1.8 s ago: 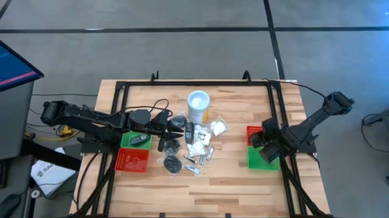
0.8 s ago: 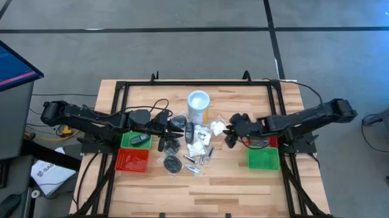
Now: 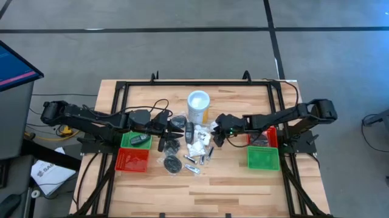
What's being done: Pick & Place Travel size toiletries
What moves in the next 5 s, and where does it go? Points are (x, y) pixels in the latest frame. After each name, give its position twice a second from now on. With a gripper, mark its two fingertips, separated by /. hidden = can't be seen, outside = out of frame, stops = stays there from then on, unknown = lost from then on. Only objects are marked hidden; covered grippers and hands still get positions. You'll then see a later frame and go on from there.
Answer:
clear bag of white items: (204, 137) (204, 137) (202, 134) (201, 132) (199, 129) (197, 129) stops
robot's left gripper: (184, 132)/(184, 135) (184, 132)/(184, 136) (184, 132)/(184, 135) (184, 132)/(184, 135) (185, 129)/(185, 132) (186, 123)/(186, 127) (186, 123)/(186, 127) (186, 118)/(186, 127) (193, 120)/(192, 128) (196, 121)/(196, 127) (196, 126)/(196, 127)
robot's right gripper: (210, 133)/(213, 129) (206, 136)/(208, 134) (207, 136)/(207, 136) (204, 134)/(204, 134) (206, 127)/(206, 127) (204, 127)/(204, 127) stops

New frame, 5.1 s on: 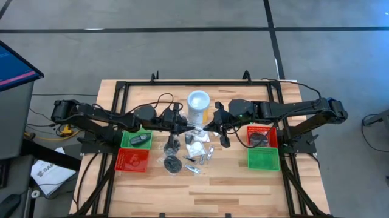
clear bag of white items: (194, 129) (191, 127) (182, 129) (166, 138) (152, 150) (139, 158) (128, 160) stops
robot's left gripper: (196, 126)/(196, 126) (194, 127)/(194, 127) (179, 127)/(179, 127) (167, 135)/(167, 135) (153, 143)/(153, 143) (140, 150)/(140, 150) (131, 151)/(131, 151) (130, 152)/(130, 152) (129, 153)/(130, 154) (128, 153)/(131, 154) (126, 153)/(132, 156)
robot's right gripper: (203, 130)/(203, 130) (205, 129)/(205, 129) (206, 126)/(206, 123) (206, 125)/(206, 122) (205, 126)/(205, 123) (204, 121)/(204, 118) stops

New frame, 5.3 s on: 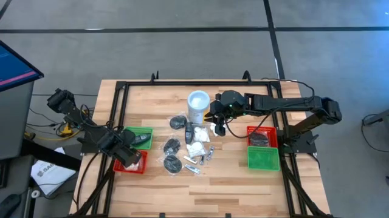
bagged round black item: (172, 147) (172, 147) (172, 147) (172, 147) (172, 147) (172, 146) (172, 145) (172, 144) (173, 140) (179, 133) (185, 128)
robot's left gripper: (128, 151)/(134, 154) (150, 141)/(154, 145) (161, 135)/(165, 139) (169, 133)/(172, 137) (170, 132)/(174, 136) (170, 133)/(173, 138) (172, 134)/(173, 136) (173, 134)/(173, 134) (175, 131)/(175, 131) (179, 127)/(179, 127) (183, 120)/(183, 120)

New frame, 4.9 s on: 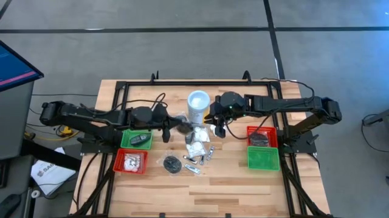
bagged round black item: (184, 128) (187, 127) (190, 126) (193, 125) (193, 125) (193, 125) (210, 124) (226, 123) (242, 125) (255, 128) (260, 132)
robot's left gripper: (182, 121)/(182, 121) (187, 119)/(187, 119) (189, 119)/(189, 119) stops
robot's right gripper: (204, 122)/(204, 119) (204, 127)/(204, 124) (205, 129)/(205, 125) (201, 130)/(201, 122) (196, 128)/(196, 123) (197, 125)/(197, 124) (210, 123)/(210, 123) (228, 122)/(229, 121) (244, 123)/(245, 123) (258, 126)/(258, 126) (263, 131)/(263, 131)

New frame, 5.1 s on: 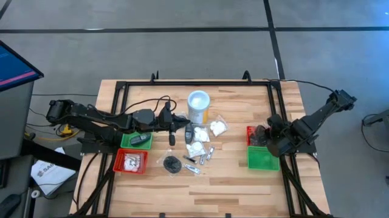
robot's right gripper: (263, 132)/(264, 132) (264, 133)/(265, 133) (263, 132)/(264, 132) (263, 132)/(264, 132) (262, 134)/(263, 134) (259, 136)/(260, 136) (258, 136)/(261, 135) (257, 137)/(263, 134) (260, 136)/(263, 135) (260, 135)/(263, 134) (258, 131)/(265, 129)

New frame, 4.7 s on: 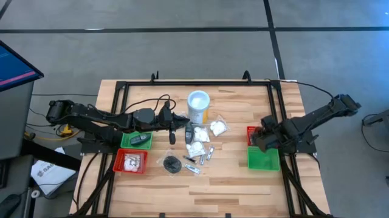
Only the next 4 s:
robot's right gripper: (259, 134)/(264, 132) (262, 123)/(267, 121) (239, 120)/(242, 118) (229, 120)/(231, 117) (223, 118)/(226, 114) (219, 118)/(223, 113) (218, 121)/(221, 116) (220, 119)/(220, 119) (220, 119)/(220, 119)

